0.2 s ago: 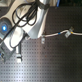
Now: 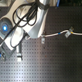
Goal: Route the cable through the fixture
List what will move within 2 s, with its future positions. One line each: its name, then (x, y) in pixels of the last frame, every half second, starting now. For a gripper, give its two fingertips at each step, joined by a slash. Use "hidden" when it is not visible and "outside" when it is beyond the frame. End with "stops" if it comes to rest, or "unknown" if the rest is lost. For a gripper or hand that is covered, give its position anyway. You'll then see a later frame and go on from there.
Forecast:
robot's right gripper: (24, 36)/(25, 35) (24, 33)/(25, 32) (25, 27)/(25, 26) (24, 24)/(25, 24) (23, 26)/(23, 25)

